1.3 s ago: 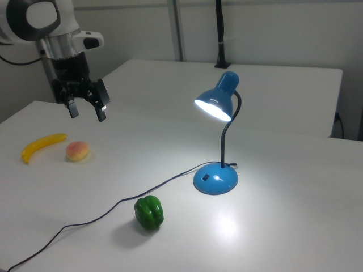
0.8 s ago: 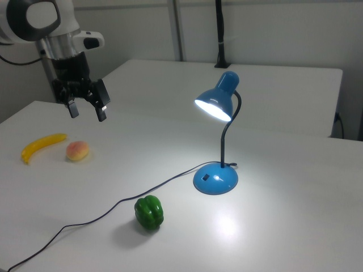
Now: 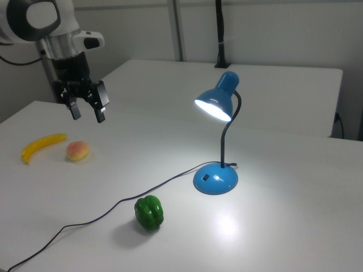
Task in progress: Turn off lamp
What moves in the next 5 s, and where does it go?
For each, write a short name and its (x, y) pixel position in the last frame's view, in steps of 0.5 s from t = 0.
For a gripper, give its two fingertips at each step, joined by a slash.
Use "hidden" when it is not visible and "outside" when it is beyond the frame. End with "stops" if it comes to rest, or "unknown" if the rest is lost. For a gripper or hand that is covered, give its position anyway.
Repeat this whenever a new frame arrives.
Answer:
robot gripper: (77, 118)/(101, 121) (84, 121)/(98, 123) (91, 124)/(96, 125) (112, 139)/(114, 140) (135, 157)/(137, 158) (158, 175)/(160, 175) (177, 176)/(179, 177) (196, 178)/(198, 178) (204, 179)/(206, 179) stops

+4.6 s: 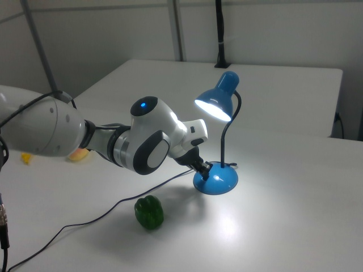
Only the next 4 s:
robot gripper: (205, 179)/(207, 178) (202, 182)/(205, 181) (200, 184)/(202, 184) (191, 186)/(194, 186) (167, 174)/(170, 174) (137, 155)/(139, 155) (106, 136)/(108, 137) (88, 125)/(100, 126) (79, 118)/(105, 121)

